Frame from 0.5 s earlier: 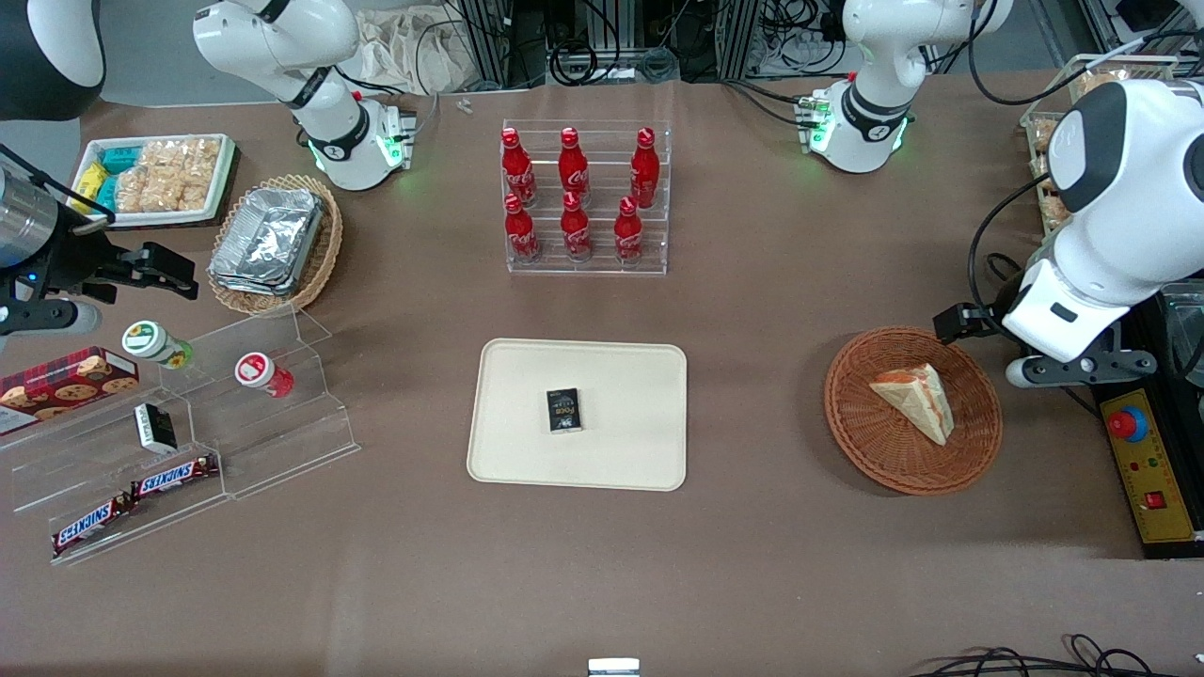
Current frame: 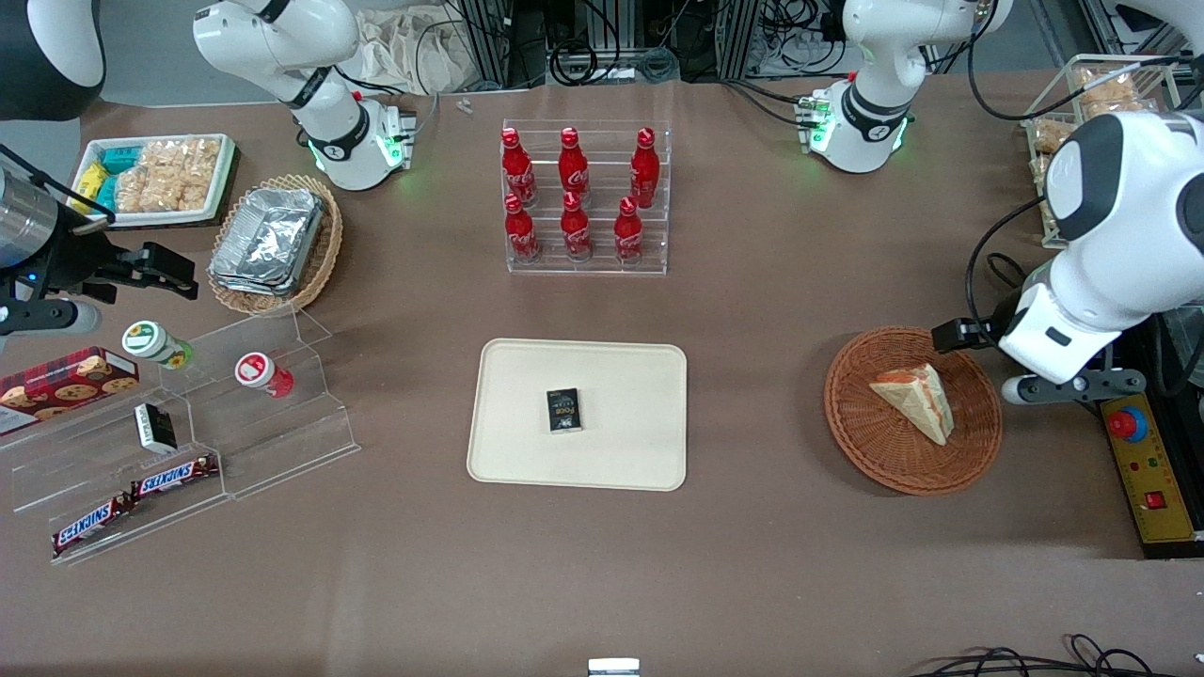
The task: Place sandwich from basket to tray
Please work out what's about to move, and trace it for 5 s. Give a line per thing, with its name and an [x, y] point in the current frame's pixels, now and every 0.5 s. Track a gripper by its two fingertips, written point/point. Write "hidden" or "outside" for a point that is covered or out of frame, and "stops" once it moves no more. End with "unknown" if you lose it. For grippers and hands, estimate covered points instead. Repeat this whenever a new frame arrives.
wrapped triangular sandwich: [918, 401] [918, 401] [918, 401] [918, 401] [920, 401] [931, 403] [862, 404] hidden hidden hidden [657, 416]
right gripper: [1008, 357]/[999, 382] [983, 372]/[971, 395] [958, 386]/[944, 408] [939, 393]/[924, 414] [931, 395]/[918, 412] [945, 397]/[931, 414] [871, 399]/[852, 414] [740, 410]/[717, 415] [703, 417]/[677, 417] [773, 421]/[744, 419] [844, 424]/[812, 421]

